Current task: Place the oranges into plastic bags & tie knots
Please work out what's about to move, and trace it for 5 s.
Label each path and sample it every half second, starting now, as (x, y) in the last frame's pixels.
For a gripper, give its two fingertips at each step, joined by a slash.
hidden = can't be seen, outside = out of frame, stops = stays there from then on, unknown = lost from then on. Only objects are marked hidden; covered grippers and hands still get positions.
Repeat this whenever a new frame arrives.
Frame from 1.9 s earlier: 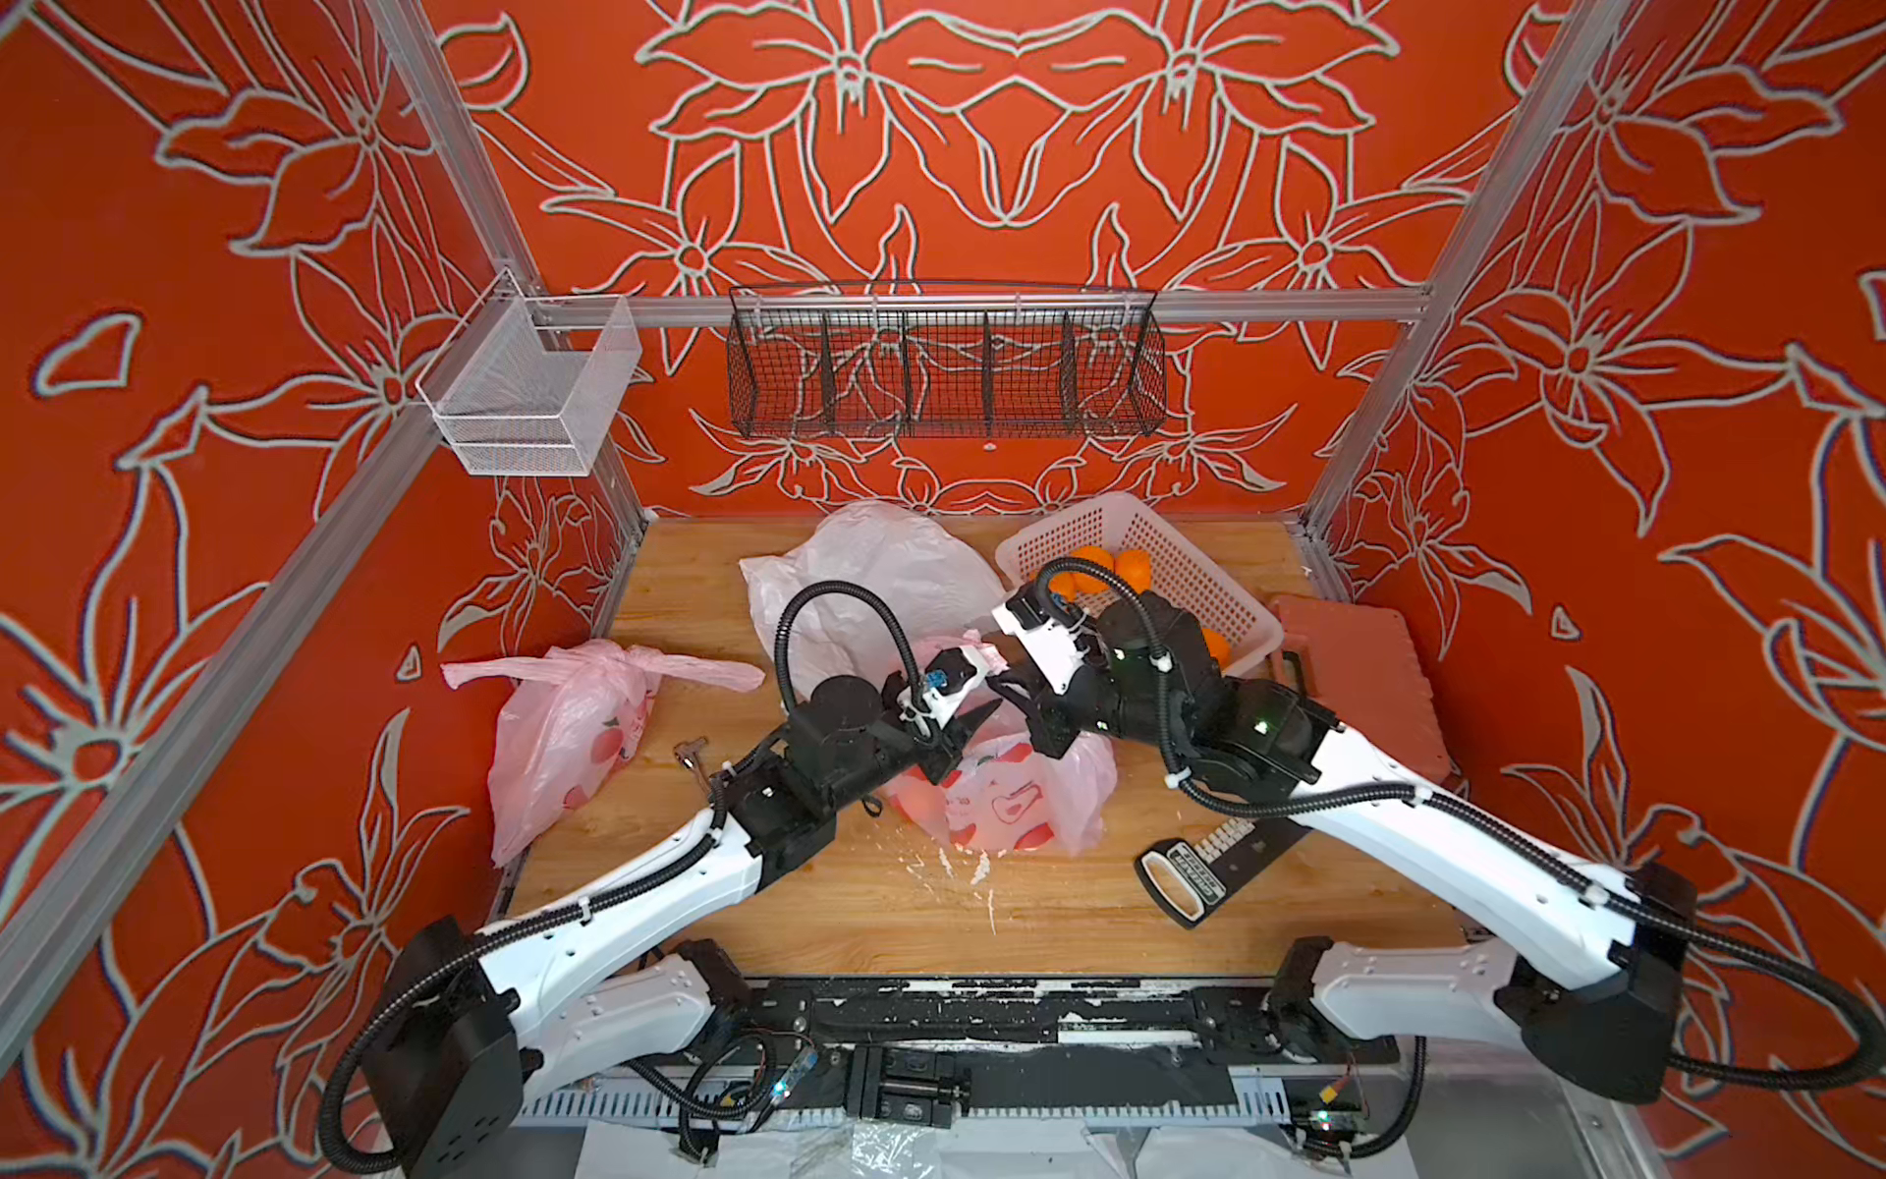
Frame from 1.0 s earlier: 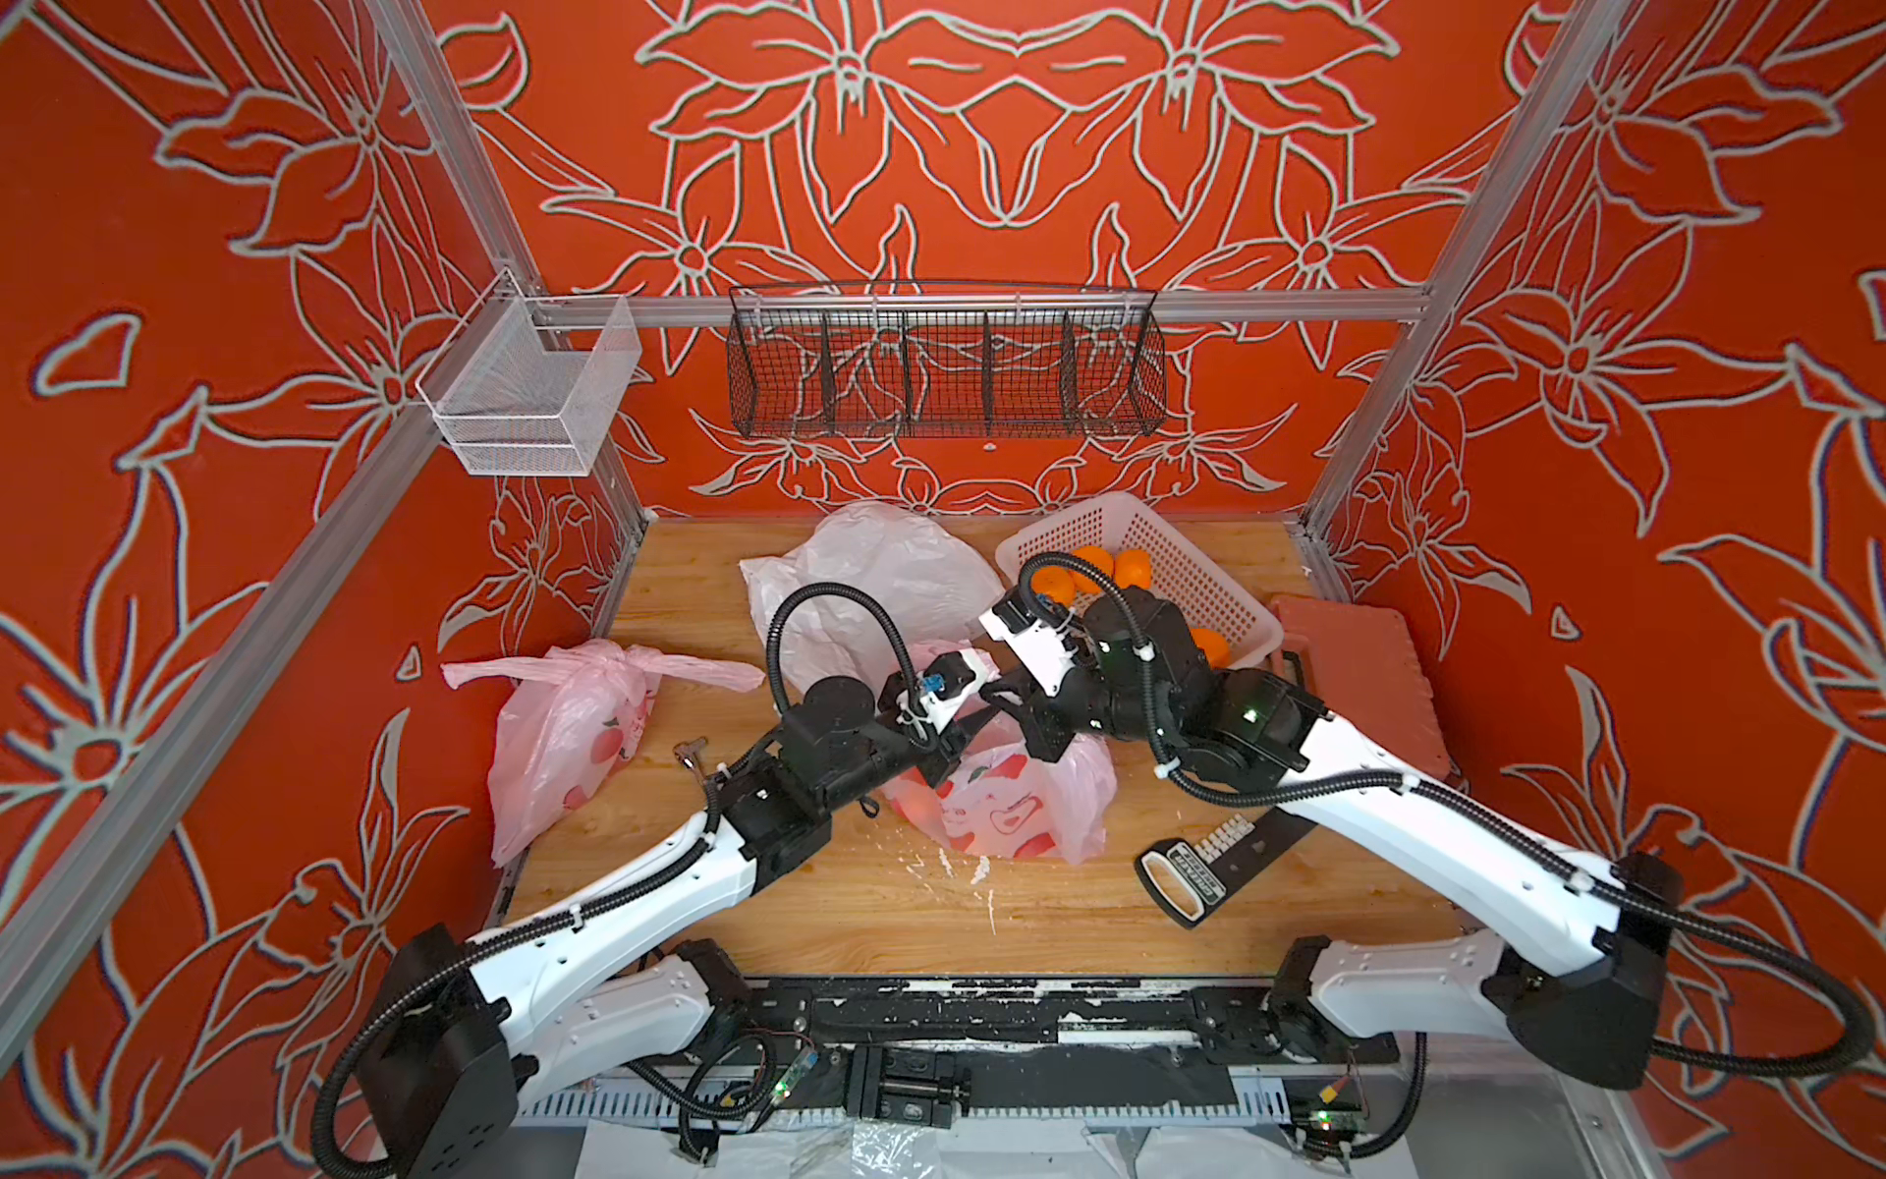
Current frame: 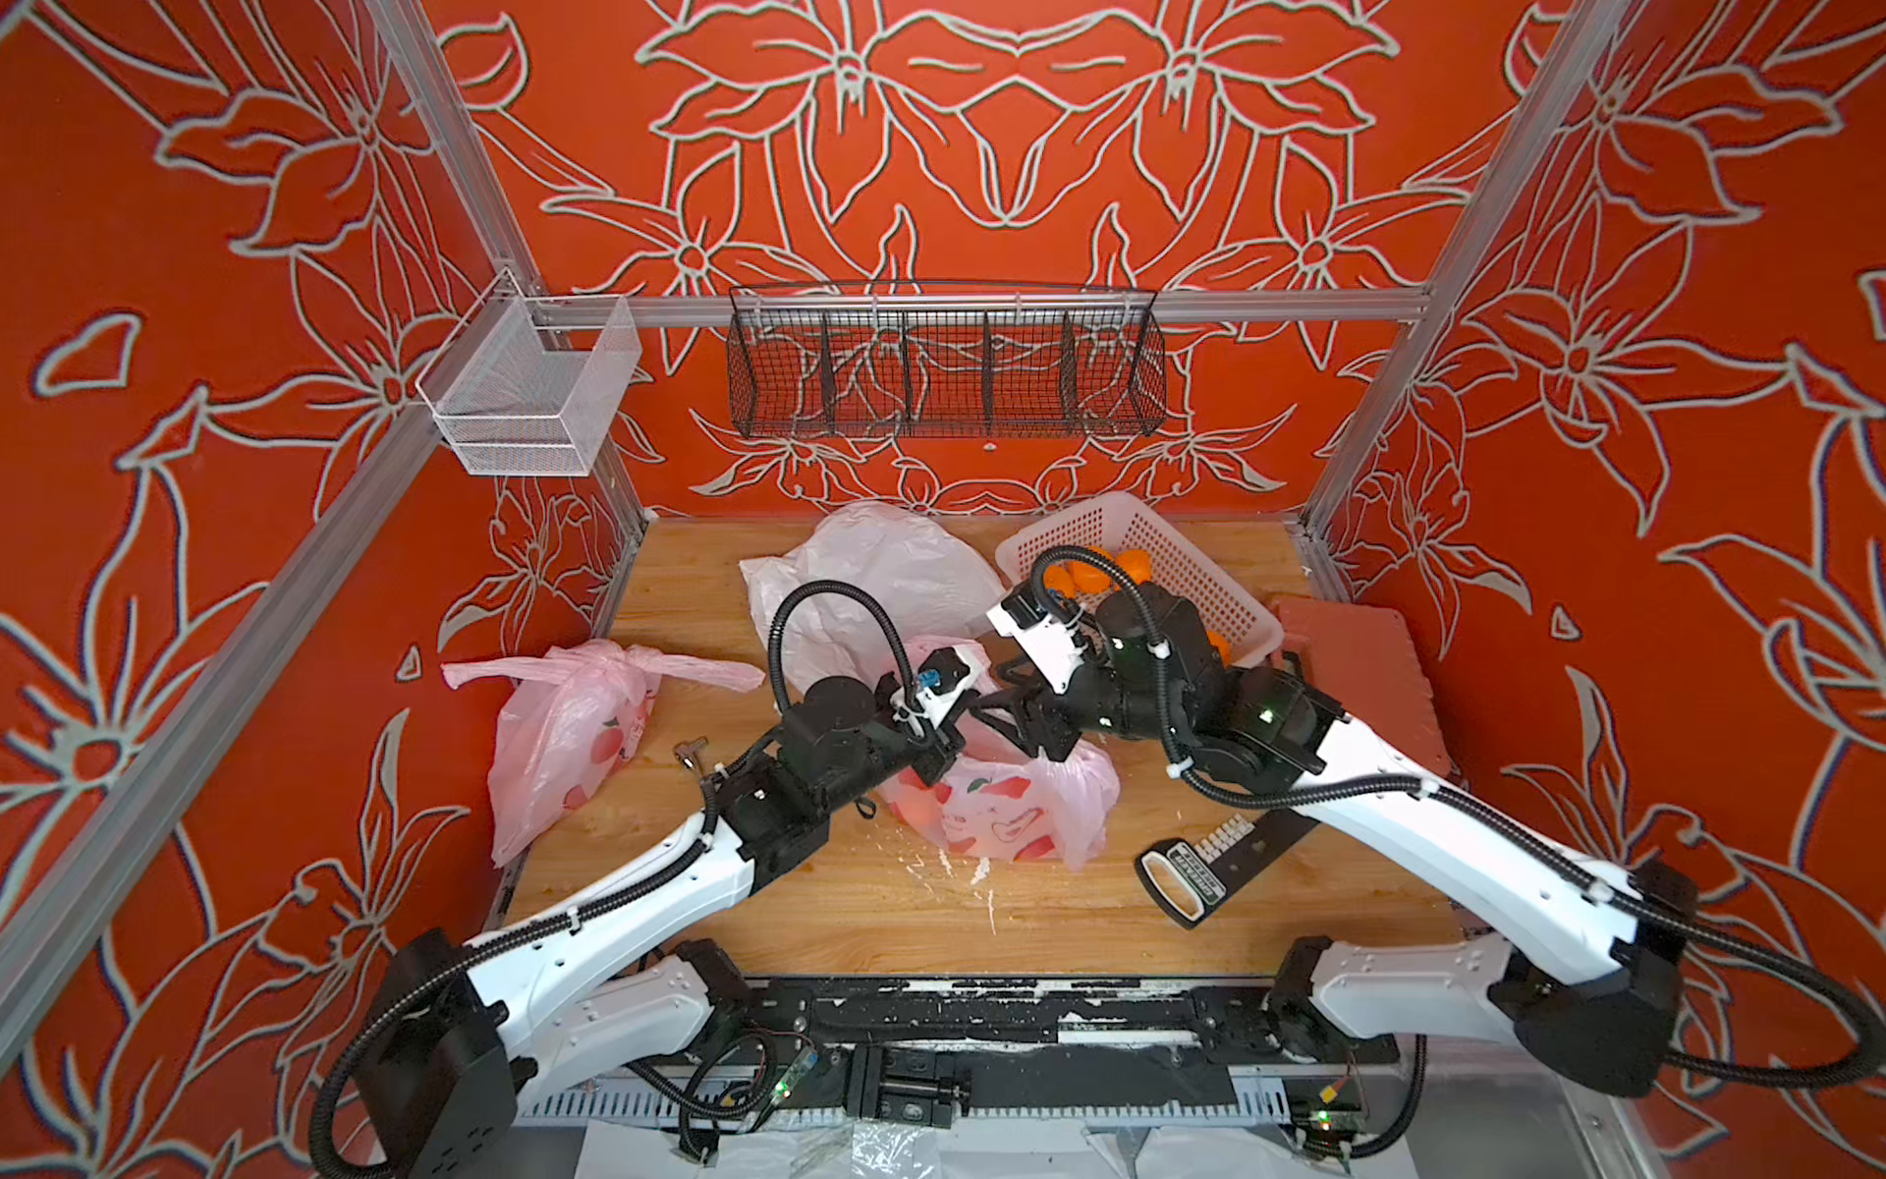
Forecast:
left gripper: (970, 707)/(964, 725) (967, 707)/(961, 725) (963, 711)/(959, 729) (959, 715)/(956, 735) (955, 719)/(952, 740) (940, 737)/(940, 755) (943, 731)/(943, 749) stops
right gripper: (970, 704)/(1002, 740) (999, 722)/(1039, 759) (991, 713)/(1025, 747) (974, 699)/(998, 727) (949, 702)/(975, 728) (993, 663)/(1028, 710) (934, 651)/(967, 687) (908, 654)/(940, 681) (900, 640)/(935, 659) (901, 639)/(928, 650) (909, 634)/(927, 645)

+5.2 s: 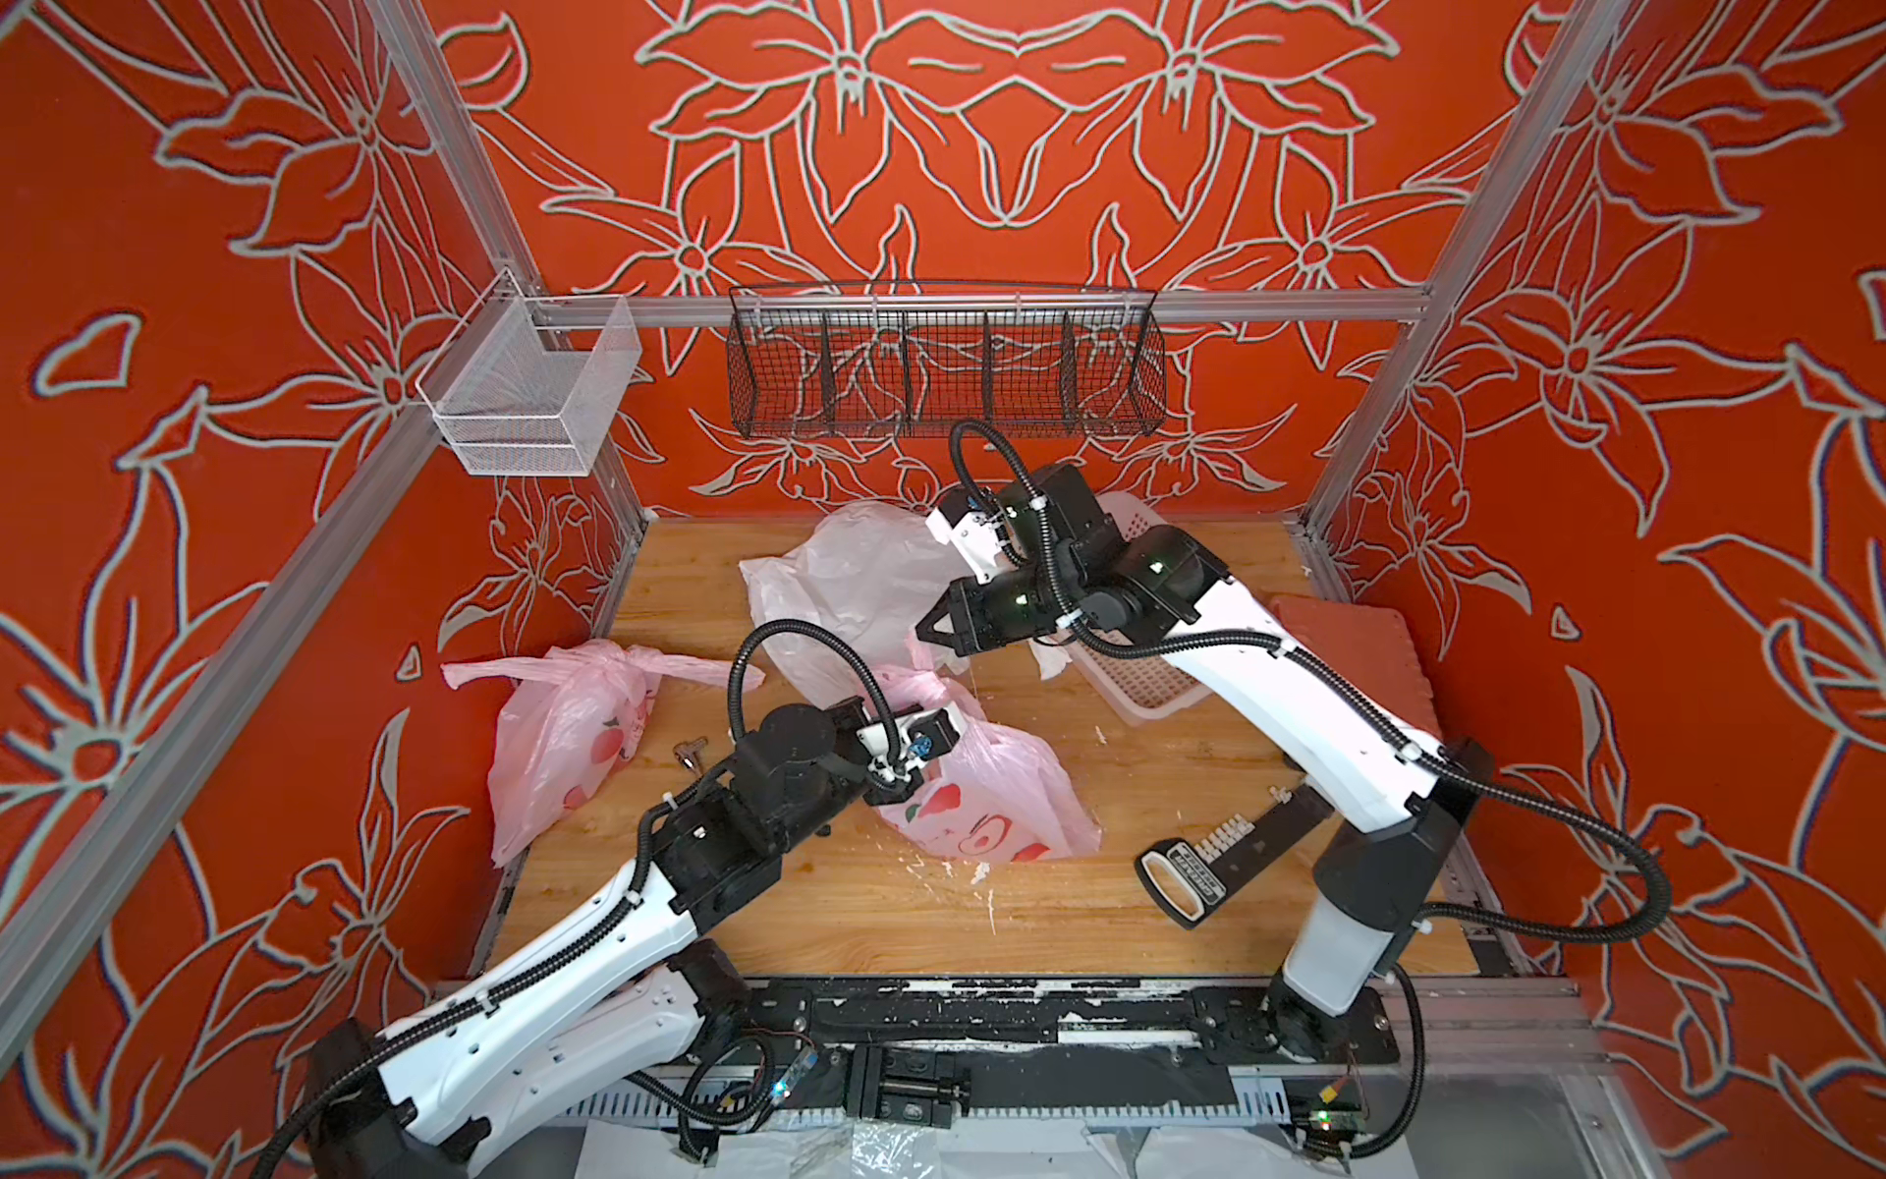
pink printed plastic bag: (981, 775) (962, 773) (928, 778) (932, 760) (959, 744) (981, 740) stops
left gripper: (931, 722)/(931, 740) (904, 735)/(906, 748) (870, 738)/(875, 748) (848, 728)/(853, 737) (842, 728)/(850, 745) (840, 737)/(852, 769) (858, 739)/(906, 766) (858, 730)/(908, 750) (858, 725)/(901, 750) (854, 724)/(880, 746) (840, 720)/(848, 729)
right gripper: (914, 631)/(928, 643) (945, 614)/(956, 626) (982, 598)/(990, 610) (1033, 591)/(1038, 602) (1089, 584)/(1093, 602) (1146, 575)/(1146, 604) (1082, 597)/(1103, 635) (1058, 619)/(1084, 656) (1050, 625)/(1076, 657) (1056, 618)/(1076, 643) (1070, 609)/(1082, 629)

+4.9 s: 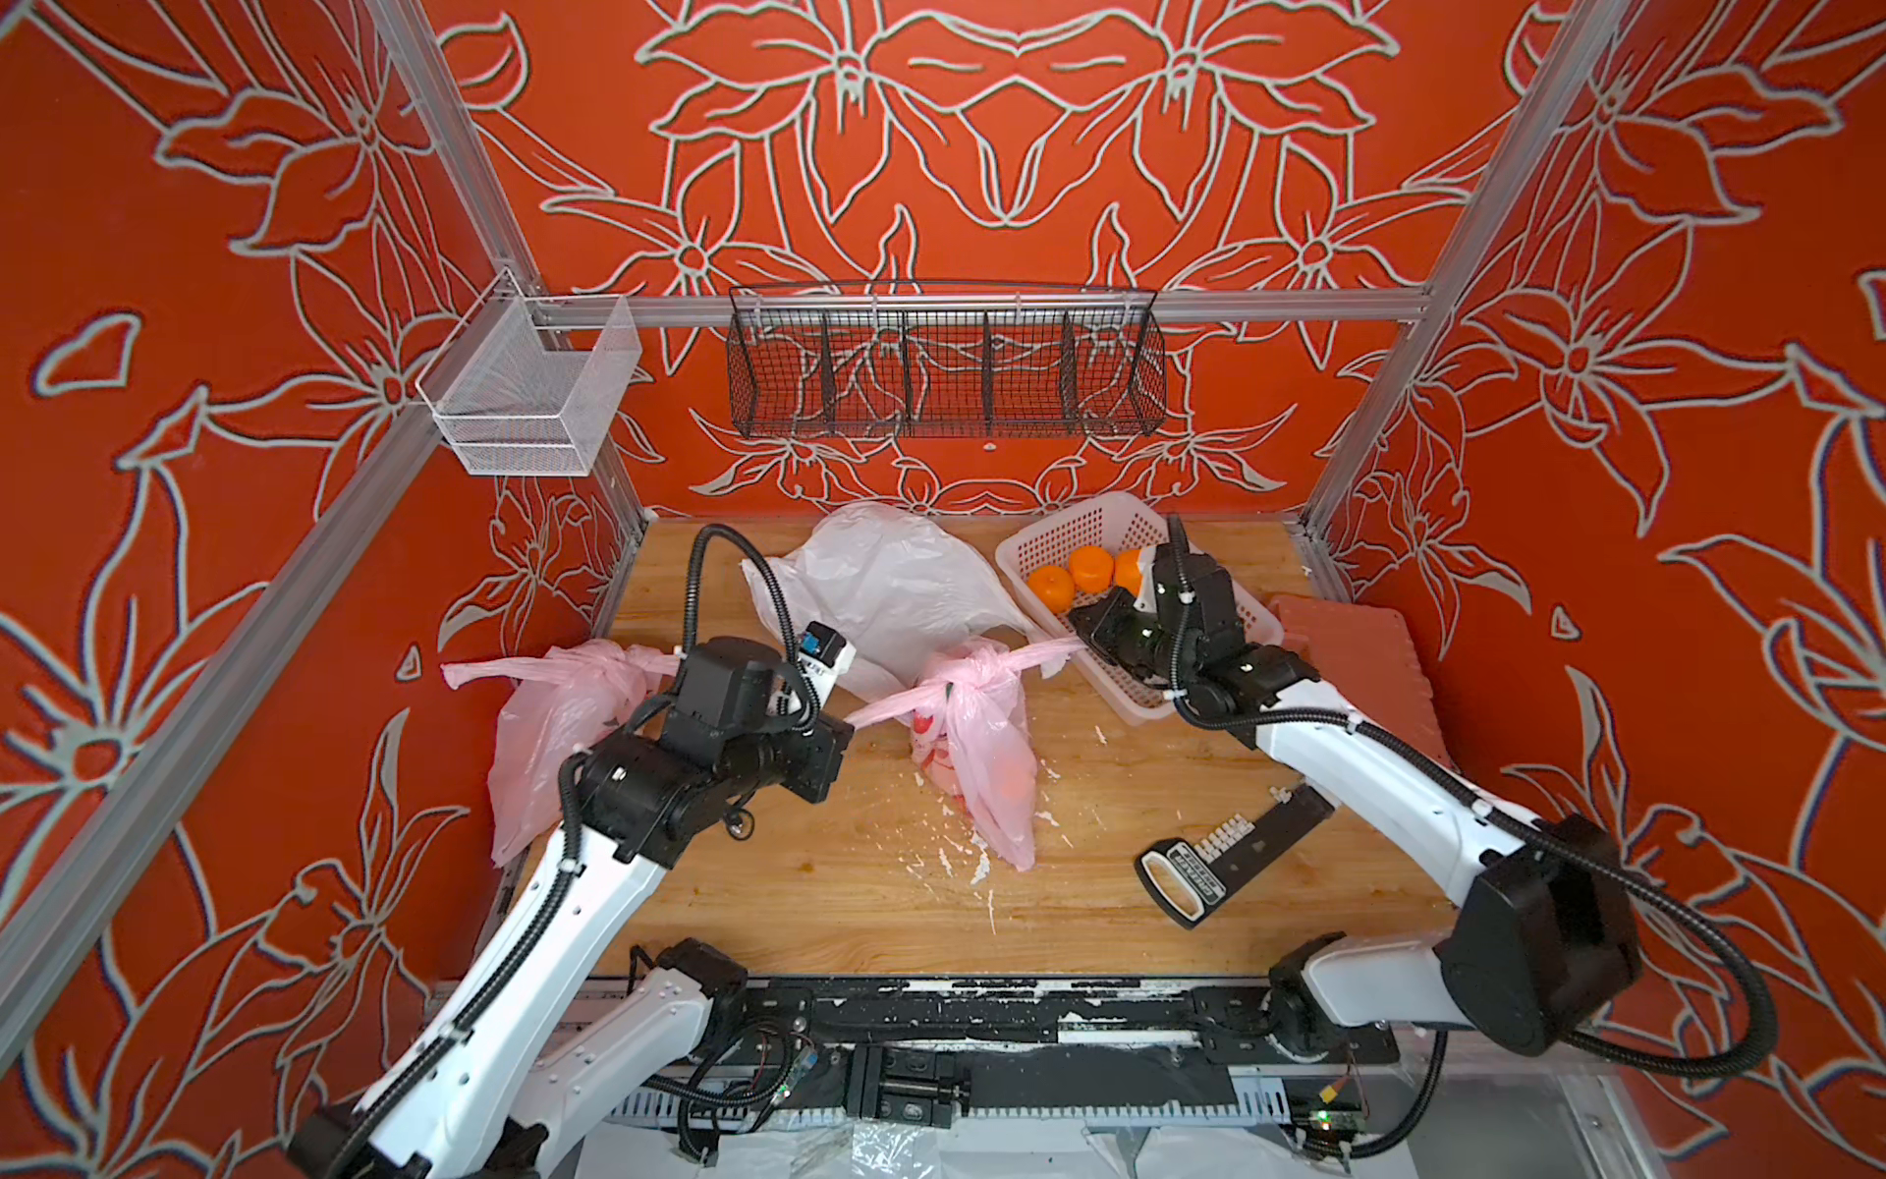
pink printed plastic bag: (978, 737) (966, 713) (924, 654) (756, 665) (718, 709) stops
left gripper: (843, 722)/(852, 731) (823, 696)/(829, 705) (760, 620)/(767, 632) (633, 610)/(642, 624) (594, 638)/(614, 663) (650, 599)/(687, 646) (908, 604)/(906, 655) (932, 706)/(962, 709) (888, 687)/(916, 694) stops
right gripper: (1067, 616)/(1079, 634) (1072, 560)/(1087, 590) (1008, 459)/(1027, 500) (846, 495)/(873, 523) (786, 565)/(813, 589) (911, 570)/(928, 608) (1070, 602)/(1071, 637) (1115, 617)/(1122, 648) (1112, 623)/(1123, 651) stops

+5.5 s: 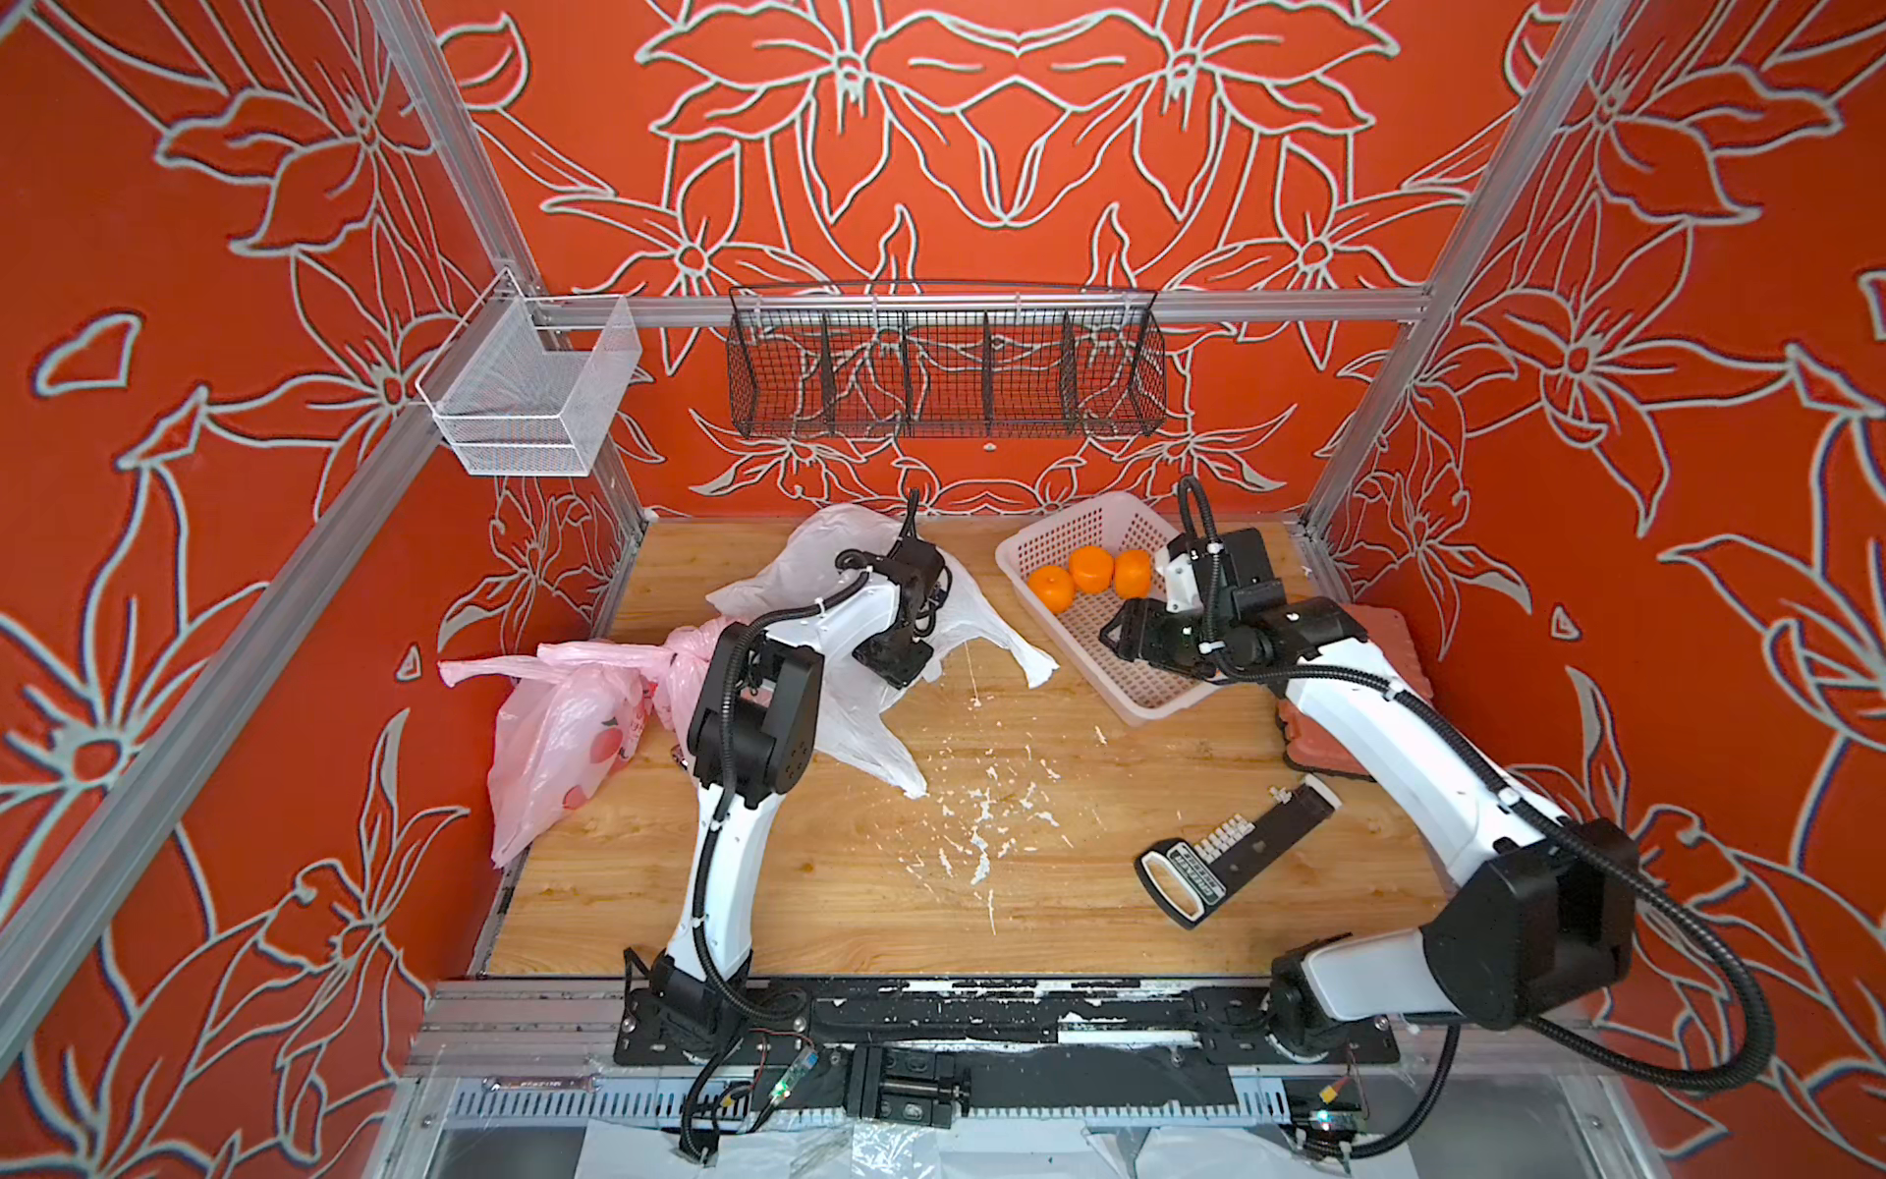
white plastic bag: (869, 625) (893, 628) (917, 632) (943, 635) (950, 635) (936, 630) stops
orange: (1132, 572) (1132, 572) (1132, 572) (1132, 572) (1132, 574) (1132, 578) (1132, 578) (1134, 580) (1135, 583) (1140, 625) (1074, 700)
left gripper: (887, 681)/(899, 687) (896, 643)/(907, 647) (905, 606)/(915, 607) (924, 577)/(932, 574) (916, 573)/(925, 567) (880, 580)/(888, 573) stops
right gripper: (1102, 628)/(1120, 654) (1123, 620)/(1133, 646) (1143, 612)/(1147, 638) (1149, 594)/(1148, 621) (1131, 575)/(1142, 598) (1115, 574)/(1150, 588) (1112, 572)/(1153, 581) (1113, 574)/(1154, 581) (1114, 577)/(1155, 583) (1122, 615)/(1157, 634) (1064, 687)/(1075, 732)

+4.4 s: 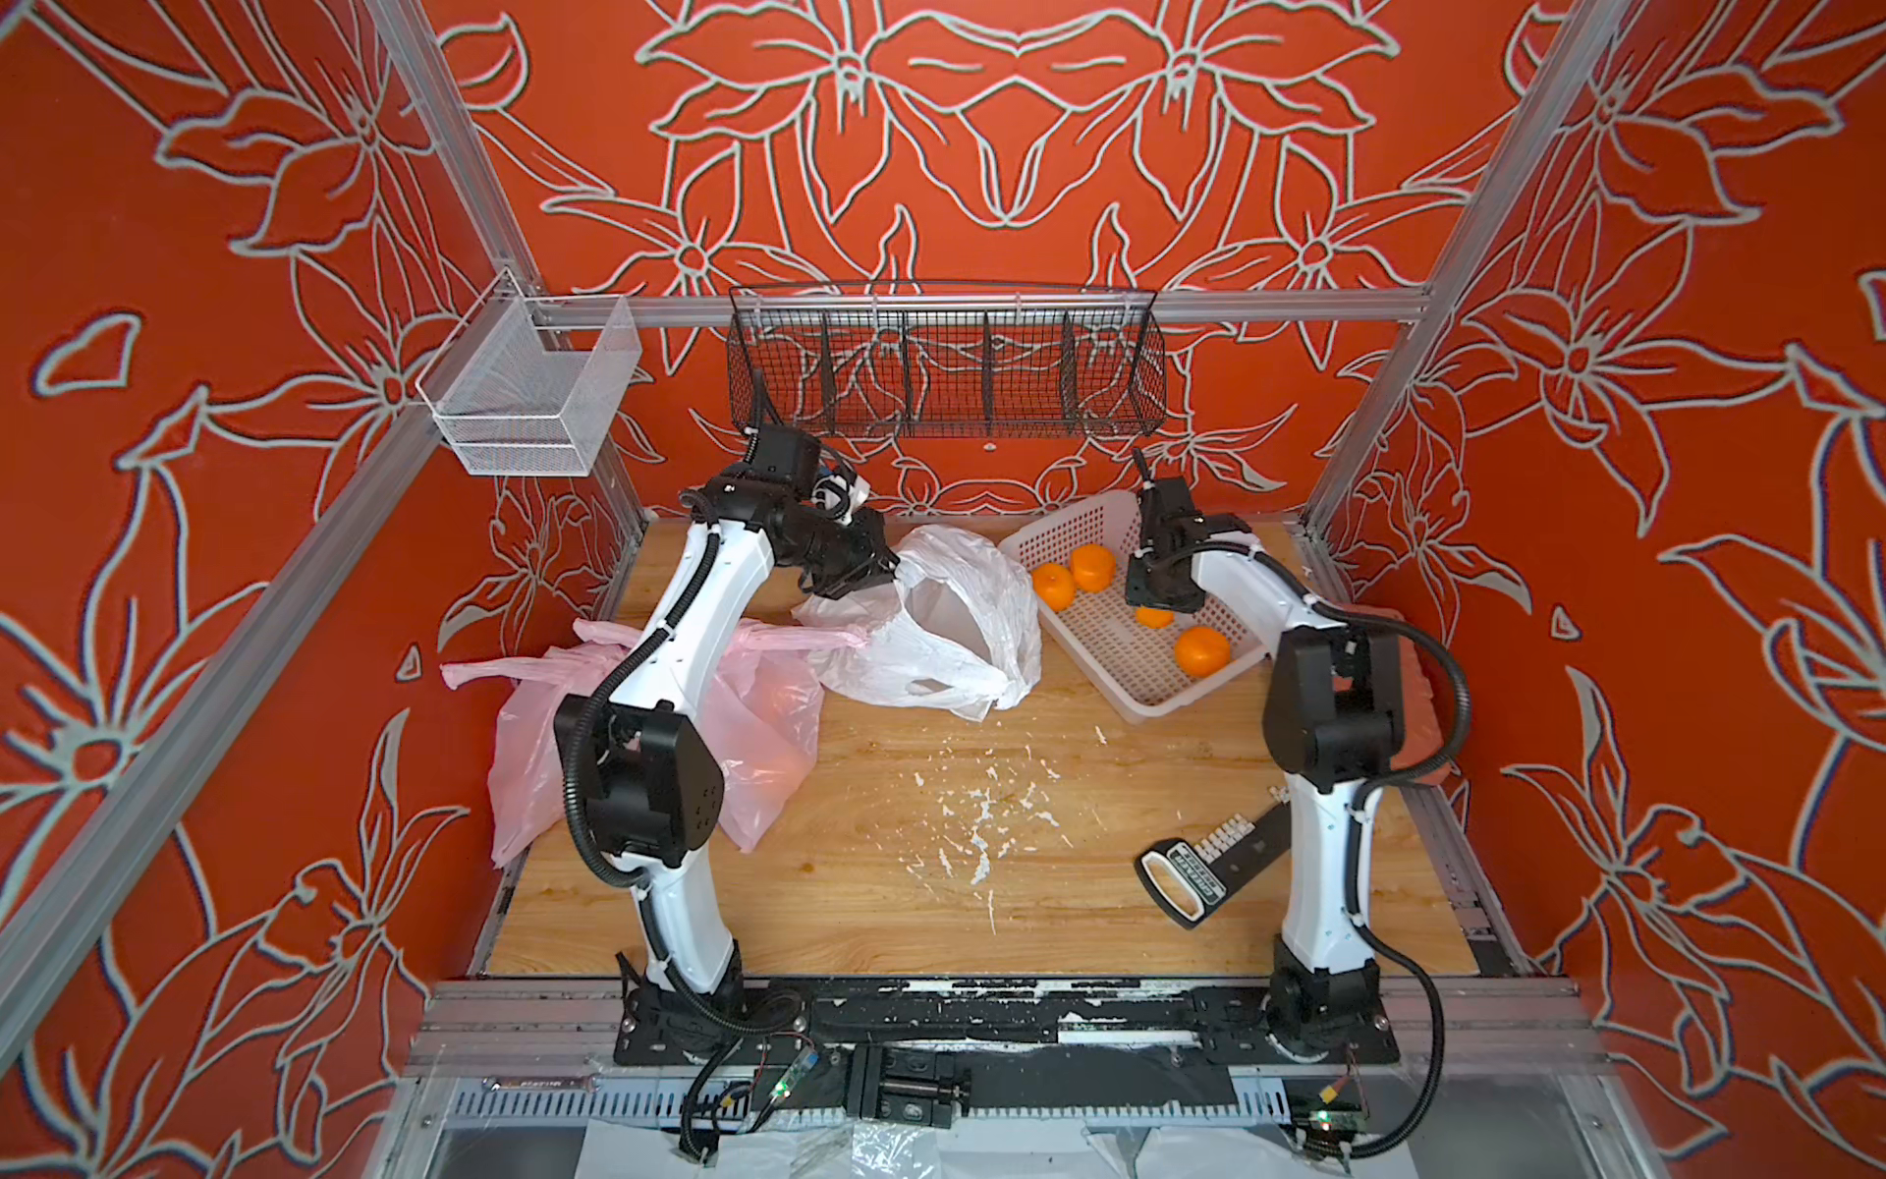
white plastic bag: (934, 625) (934, 625) (931, 625) (1014, 589) (1017, 672) (986, 661) (960, 650) (955, 643) stops
orange: (1152, 607) (1093, 696) (999, 719) (1093, 551) (1055, 581) hidden hidden hidden hidden hidden hidden
left gripper: (890, 572)/(896, 563) (887, 572)/(893, 563) (890, 569)/(899, 560) (1008, 566)/(1017, 557) (952, 637)/(958, 625) (909, 617)/(915, 607) (874, 600)/(879, 591) (862, 593)/(868, 584) stops
right gripper: (1132, 598)/(1173, 610) (1081, 684)/(1093, 731) (996, 699)/(1002, 737) (1079, 539)/(1090, 581) (1046, 569)/(1067, 607) (1026, 608)/(1057, 646) (1037, 627)/(1070, 666) (1127, 574)/(1142, 611) (1064, 567)/(1101, 589) (1066, 561)/(1109, 581) (1054, 572)/(1093, 593)

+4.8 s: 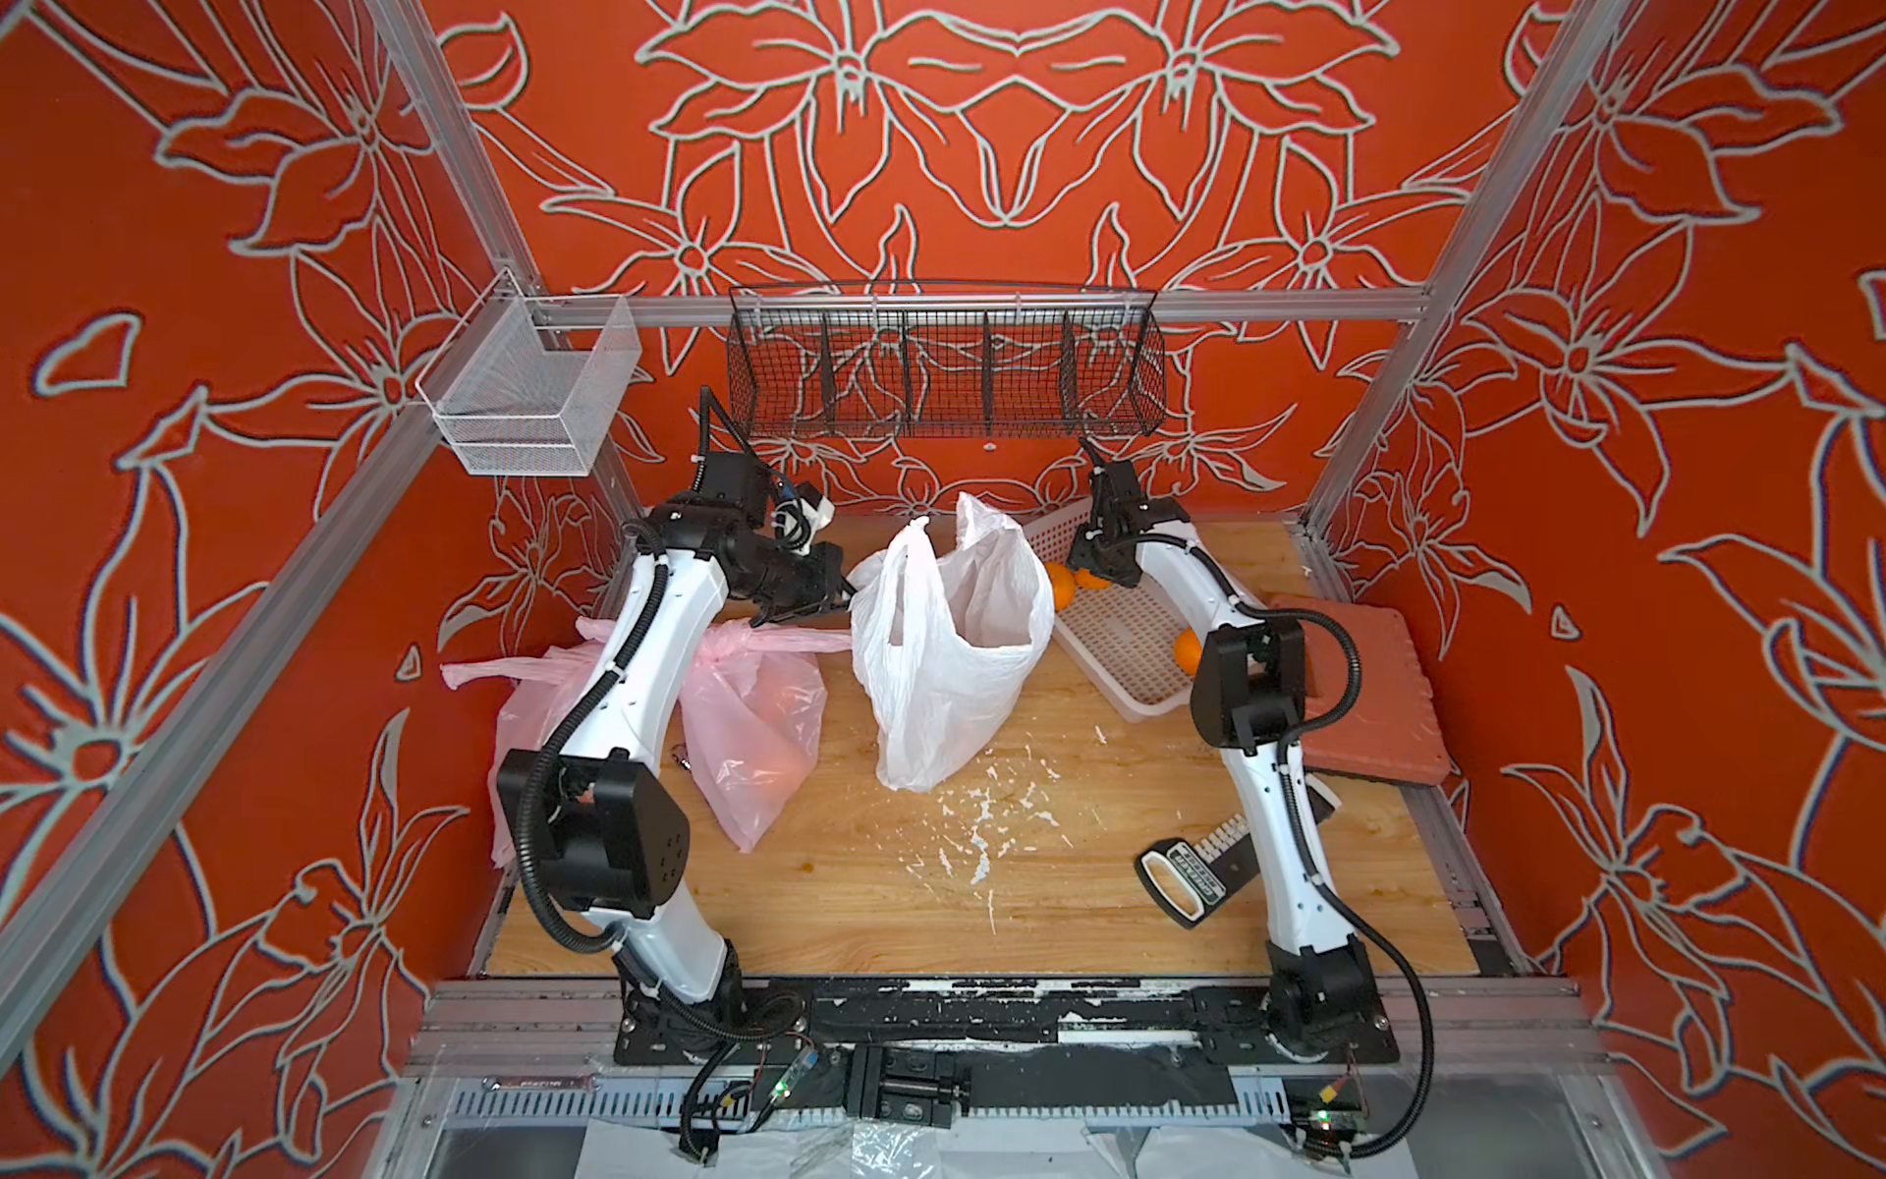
orange: (1090, 569) (1046, 593) (1002, 616) (975, 631) hidden hidden hidden hidden (975, 672) stops
orange: (1052, 589) hidden hidden hidden hidden hidden hidden hidden (1049, 589) (1077, 608) (1068, 626)
right gripper: (1070, 563)/(1111, 581) (1030, 587)/(1066, 612) (990, 611)/(1020, 644) (963, 624)/(991, 663) (953, 621)/(985, 663) (943, 619)/(978, 663) (971, 600)/(1009, 641) (1000, 582)/(1039, 618) (1028, 563)/(1070, 595) (1063, 585)/(1100, 615) (1055, 604)/(1089, 643)

